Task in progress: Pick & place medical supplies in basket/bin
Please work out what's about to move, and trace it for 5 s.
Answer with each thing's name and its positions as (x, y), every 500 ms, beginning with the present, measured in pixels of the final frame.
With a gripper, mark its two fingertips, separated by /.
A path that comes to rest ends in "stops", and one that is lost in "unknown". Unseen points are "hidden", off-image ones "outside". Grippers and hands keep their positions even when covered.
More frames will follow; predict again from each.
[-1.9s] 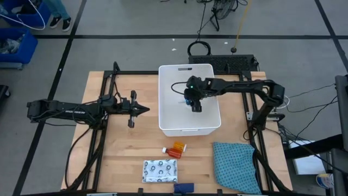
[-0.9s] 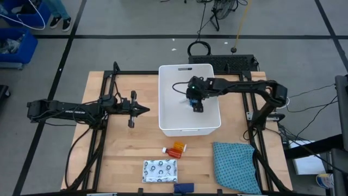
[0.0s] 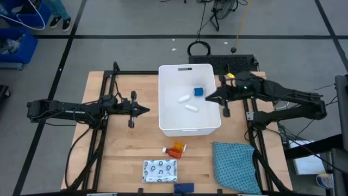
robot's left gripper: (150, 109)/(150, 110) (150, 110)/(150, 110) (150, 108)/(150, 109) (150, 107)/(150, 108) (151, 116)/(151, 116) (151, 130)/(151, 131) (154, 155)/(153, 156) (144, 171)/(144, 173) (143, 176)/(142, 188) (144, 175)/(143, 187) (147, 175)/(147, 186)
robot's right gripper: (206, 99)/(206, 98) (214, 116)/(214, 116) (221, 121)/(221, 121) (222, 125)/(222, 125) stops

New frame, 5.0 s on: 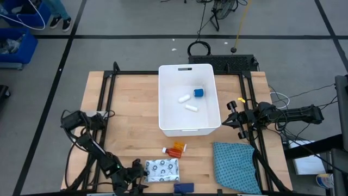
white patterned packet: (162, 170) (160, 171) (155, 164) (148, 150) (142, 133) (137, 100) (160, 84) (179, 83) (186, 87) (188, 90) (189, 96)
robot's left gripper: (147, 175)/(147, 186) (146, 183)/(146, 183) (143, 173)/(143, 173) (140, 156)/(140, 156) (133, 140)/(133, 140) (127, 98)/(127, 98) (153, 79)/(153, 79) (182, 79)/(182, 79) (188, 88)/(188, 88) (189, 94)/(189, 94) (190, 94)/(190, 98)
robot's right gripper: (222, 124)/(222, 124) (222, 124)/(222, 124) (222, 124)/(222, 124) (222, 124)/(222, 124) (222, 124)/(222, 124) (222, 121)/(222, 121) (220, 114)/(220, 114) stops

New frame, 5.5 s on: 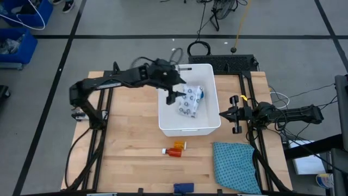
blue bandage roll: (199, 94) (199, 96) (200, 100) stops
white patterned packet: (190, 101) (189, 106) (188, 112) (186, 115) stops
robot's left gripper: (185, 83)/(186, 94) (165, 95)/(165, 95) (155, 107)/(155, 107) (150, 112)/(150, 112) (150, 115)/(150, 115) (148, 115)/(148, 115) (153, 129)/(153, 129) (165, 148)/(164, 150) (175, 151)/(171, 162) stops

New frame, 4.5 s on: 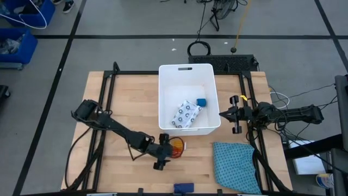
red bottle with white cap: (172, 152) (172, 152) (172, 156) (167, 155) (153, 145) (139, 122) (136, 108) (146, 86) (178, 82) (188, 90) (186, 92)
robot's left gripper: (173, 148)/(171, 160) (174, 149)/(172, 161) (173, 155)/(172, 161) (172, 154)/(169, 162) (158, 140)/(154, 149) (142, 115)/(140, 124) (140, 103)/(141, 111) (144, 79)/(147, 87) (182, 76)/(183, 83) (189, 88)/(189, 94) (187, 90)/(188, 96)

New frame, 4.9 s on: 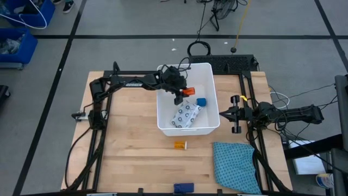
robot's left gripper: (188, 90)/(188, 96) (187, 91)/(187, 98) (196, 88)/(195, 95) (192, 91)/(192, 97) (193, 91)/(193, 100) (195, 82)/(194, 93) (163, 81)/(163, 82) (151, 94)/(151, 94) (148, 101)/(148, 101) (145, 103)/(145, 103) (145, 103)/(145, 103)

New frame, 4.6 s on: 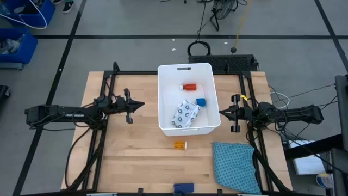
robot's left gripper: (145, 103)/(145, 103) (145, 103)/(145, 103) (145, 102)/(145, 102) (145, 100)/(145, 101) (144, 99)/(144, 100) (143, 96)/(143, 96) stops
robot's right gripper: (220, 112)/(220, 112) (221, 113)/(221, 113) (216, 126)/(216, 126) (209, 152)/(209, 152) (198, 168)/(198, 168) (194, 182)/(192, 176) (191, 187)/(188, 176) (189, 190)/(187, 178) (189, 193)/(187, 181) outside/(186, 184) (188, 194)/(186, 185)

